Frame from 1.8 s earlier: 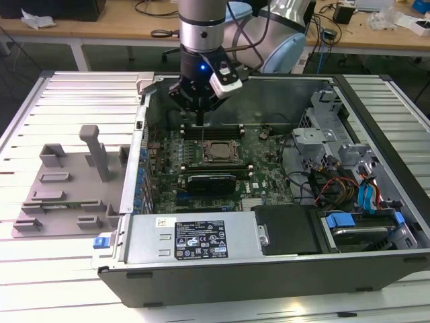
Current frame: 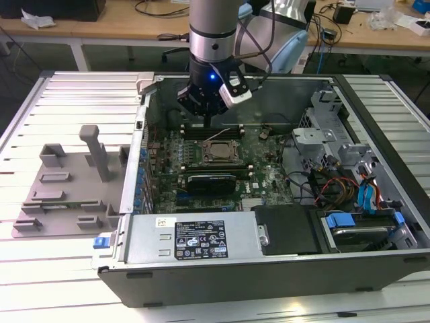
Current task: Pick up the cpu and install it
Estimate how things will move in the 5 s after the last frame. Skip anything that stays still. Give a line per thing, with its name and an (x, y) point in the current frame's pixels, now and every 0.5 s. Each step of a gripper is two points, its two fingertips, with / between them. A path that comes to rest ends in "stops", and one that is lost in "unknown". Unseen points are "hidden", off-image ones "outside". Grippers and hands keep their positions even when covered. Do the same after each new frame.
gripper: (206, 128)/(206, 128) (206, 128)/(206, 128) (206, 129)/(206, 129) (206, 130)/(206, 130) (206, 131)/(206, 131) (206, 132)/(206, 132) (206, 135)/(206, 135) (207, 137)/(206, 137) (206, 136)/(206, 136) (207, 137)/(207, 137) (210, 138)/(210, 138)

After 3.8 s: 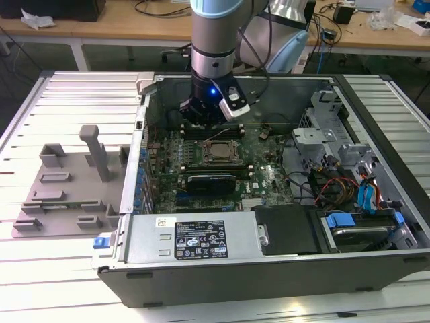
gripper: (207, 137)/(206, 137) (207, 136)/(206, 136) (208, 137)/(208, 137) (212, 138)/(212, 138) (216, 140)/(215, 140) (218, 141)/(218, 141) (220, 141)/(219, 141) (221, 141)/(220, 141) (221, 139)/(221, 139) (223, 139)/(223, 139) (228, 139)/(227, 139)

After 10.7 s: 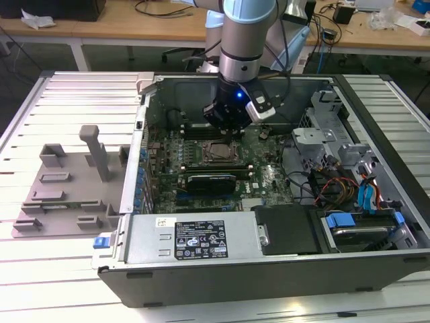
gripper: (227, 141)/(226, 141) (227, 143)/(227, 143) (227, 143)/(227, 143) (225, 143)/(224, 143) (220, 142)/(219, 142) (216, 142)/(216, 142) (214, 141)/(214, 141) (214, 138)/(214, 138) (215, 138)/(215, 138) (218, 138)/(217, 138) (221, 138)/(221, 138)

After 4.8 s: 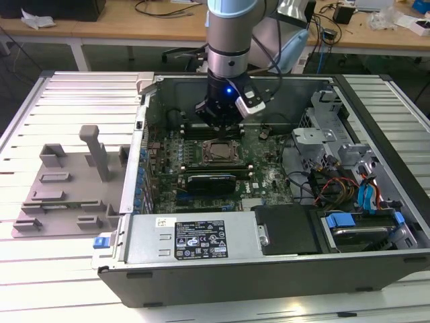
gripper: (220, 138)/(219, 138) (223, 138)/(223, 138) (224, 139)/(224, 139) (225, 140)/(224, 140) stops

